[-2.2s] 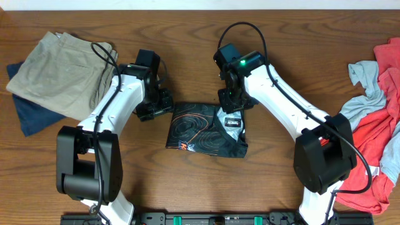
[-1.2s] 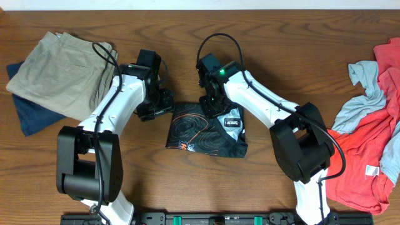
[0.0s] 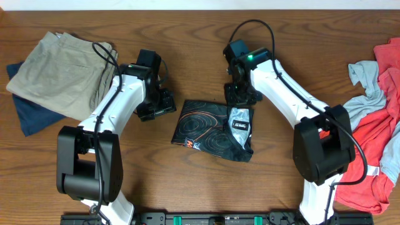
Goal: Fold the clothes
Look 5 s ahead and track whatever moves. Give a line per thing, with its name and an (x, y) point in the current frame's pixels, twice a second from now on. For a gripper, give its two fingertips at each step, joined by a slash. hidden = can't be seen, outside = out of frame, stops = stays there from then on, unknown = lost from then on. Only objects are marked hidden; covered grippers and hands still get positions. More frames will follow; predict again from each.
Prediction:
black patterned jersey: (215, 130) (215, 130) (215, 130) (221, 131) (229, 131) (231, 131) (231, 131) (231, 131) (210, 116) (189, 100) (180, 90)
robot's left gripper: (156, 116)/(174, 112) (156, 116)/(174, 112) (156, 117)/(174, 112) (156, 116)/(174, 112) (156, 117)/(174, 112) (156, 117)/(174, 111) (177, 100)/(201, 100) (197, 114)/(214, 116) (197, 113)/(197, 113) (139, 74)/(163, 67) (156, 109)/(177, 93)
robot's right gripper: (233, 106)/(241, 105) (226, 103)/(235, 102) (226, 105)/(234, 104) (229, 111)/(229, 111) (256, 121)/(258, 121) (268, 124)/(272, 124) (277, 119)/(281, 119) (292, 108)/(297, 109) (298, 107)/(303, 108) stops

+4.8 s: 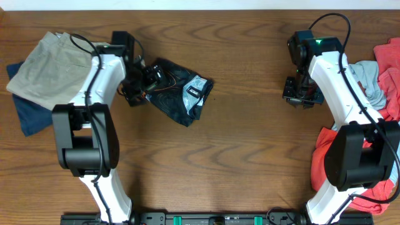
black patterned jersey: (177, 91) (184, 89) (187, 88) (184, 88) (179, 88) (176, 88) (176, 88) (176, 88) (176, 88) (155, 82) (91, 67)
robot's left gripper: (146, 100)/(169, 86) (170, 103)/(189, 85) (182, 102)/(190, 95) (182, 103)/(188, 99) (150, 101)/(161, 92) (147, 104)/(159, 85) (139, 93)/(153, 76) (133, 79)/(148, 65) (147, 76)/(148, 75) (131, 72)/(132, 71) (45, 60)/(46, 60)

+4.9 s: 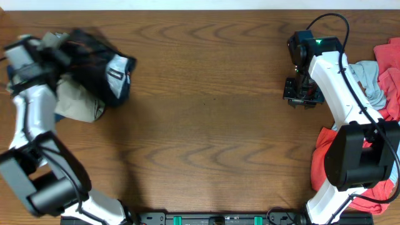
black patterned jersey: (98, 66) (64, 71) (54, 79) (54, 79) (54, 79) (54, 79) (64, 78) stops
robot's left gripper: (62, 56)/(62, 56) (19, 76)/(19, 75) (2, 93)/(9, 77) (12, 99)/(20, 82) (50, 74)/(62, 61) (76, 79)/(89, 67) (88, 76)/(103, 64) (65, 64)/(87, 46) (121, 92)/(150, 84) (130, 131)/(161, 129) (122, 140)/(155, 138)
robot's right gripper: (296, 106)/(304, 107) (296, 106)/(304, 107) (296, 106)/(305, 107) (294, 104)/(305, 105) (290, 100)/(301, 102) (289, 101)/(302, 104) (288, 101)/(302, 103) (288, 98)/(303, 101) (287, 88)/(305, 96) (293, 102)/(313, 111) (282, 126)/(302, 132)

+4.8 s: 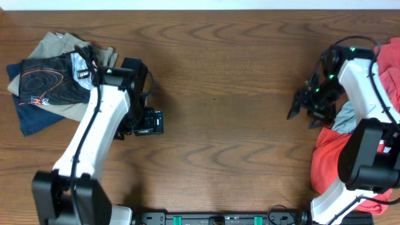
robot's left gripper: (126, 138)/(158, 137) (114, 140)/(148, 137) (109, 144)/(144, 141) (109, 144)/(144, 141) (109, 145)/(144, 141) (109, 145)/(144, 141) (109, 145)/(144, 141) (109, 145)/(144, 141) (109, 145)/(144, 141) (109, 145)/(144, 141) (111, 152)/(144, 149)
robot's right gripper: (288, 120)/(308, 128) (277, 125)/(308, 129) (287, 127)/(321, 131) (288, 127)/(322, 131) (294, 130)/(329, 131) (298, 125)/(333, 125) (293, 126)/(327, 124) stops

